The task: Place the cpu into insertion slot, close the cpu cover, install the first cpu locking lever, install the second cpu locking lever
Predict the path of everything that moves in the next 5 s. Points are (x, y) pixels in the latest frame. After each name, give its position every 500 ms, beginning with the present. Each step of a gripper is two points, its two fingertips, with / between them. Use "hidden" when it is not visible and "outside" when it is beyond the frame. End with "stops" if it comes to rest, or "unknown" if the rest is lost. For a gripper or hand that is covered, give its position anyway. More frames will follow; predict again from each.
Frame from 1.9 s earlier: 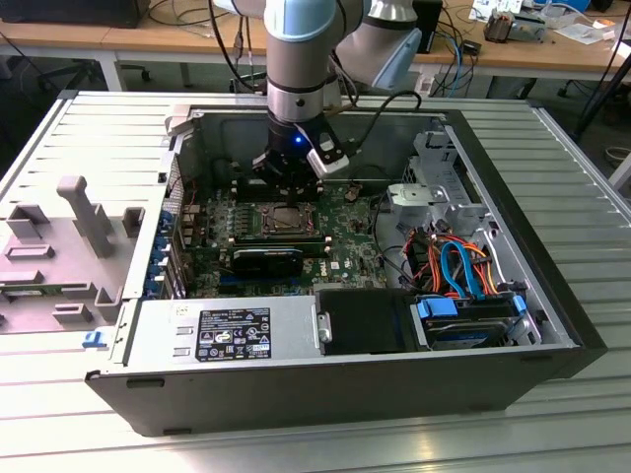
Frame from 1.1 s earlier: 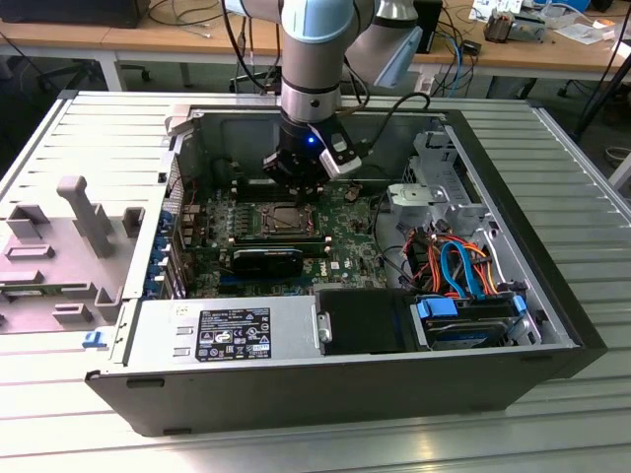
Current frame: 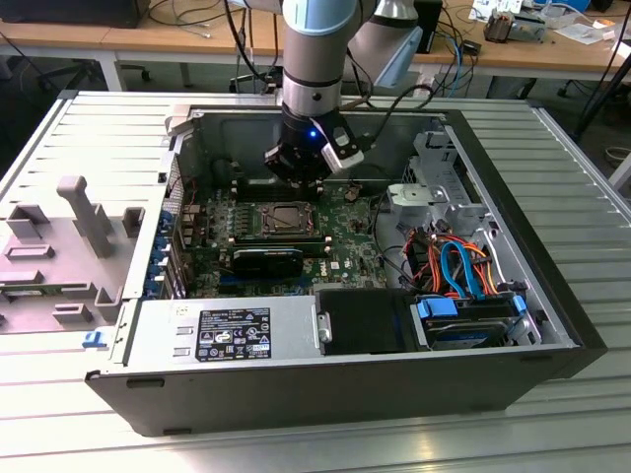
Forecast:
gripper: (302, 194)/(302, 194) (302, 192)/(302, 192) (303, 203)/(303, 203) (304, 210)/(304, 210) (304, 208)/(304, 208) (305, 198)/(305, 198) (305, 197)/(305, 197) (305, 197)/(305, 197) (305, 197)/(305, 197) (306, 202)/(306, 202) (307, 209)/(307, 209)

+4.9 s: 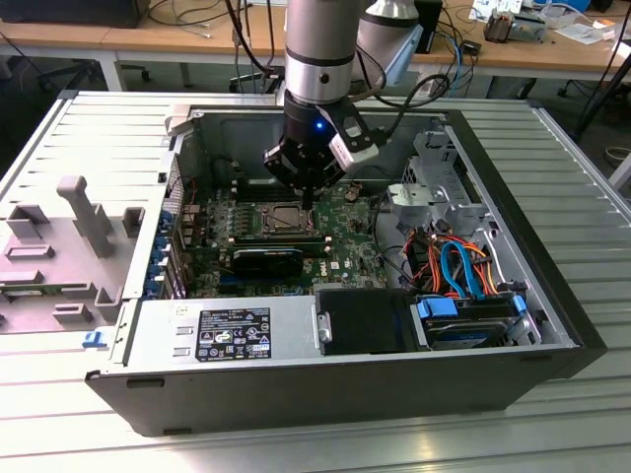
gripper: (307, 207)/(306, 207) (307, 214)/(307, 214) (307, 218)/(307, 218) (307, 224)/(307, 224) (307, 228)/(307, 228) (307, 230)/(307, 230) (305, 231)/(305, 231) (301, 233)/(301, 233) (292, 234)/(291, 234) (283, 236)/(282, 236) (276, 238)/(276, 238)

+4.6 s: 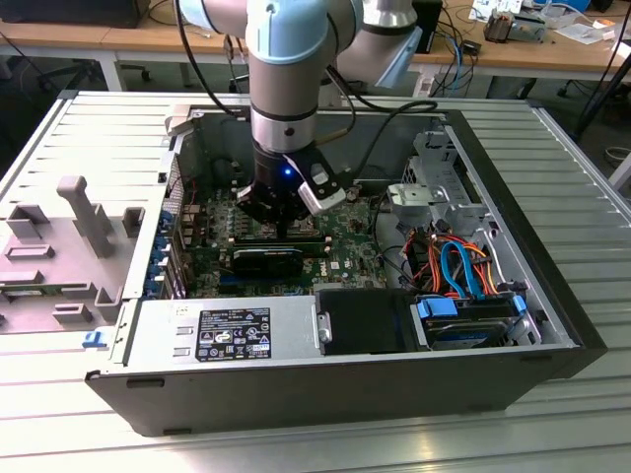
gripper: (282, 236)/(281, 236) (275, 238)/(275, 238) (271, 239)/(270, 239) (260, 239)/(260, 239) (255, 238)/(254, 238) (254, 236)/(254, 236) (254, 235)/(254, 235) (254, 234)/(254, 234) (254, 231)/(254, 231) (254, 223)/(253, 223) (253, 215)/(253, 215)

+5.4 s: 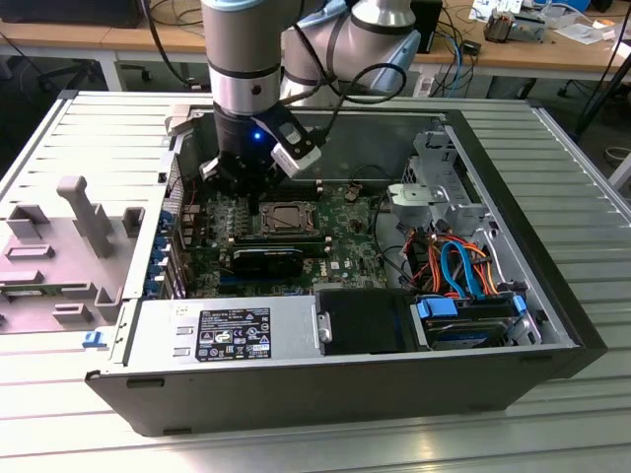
gripper: (254, 210)/(253, 211) (261, 210)/(261, 210) (267, 208)/(266, 208) (268, 203)/(268, 203) (268, 213)/(268, 213) (274, 216)/(273, 216) (274, 219)/(274, 219) (274, 225)/(273, 225) (270, 230)/(270, 230) (264, 233)/(264, 233) (263, 236)/(262, 236)

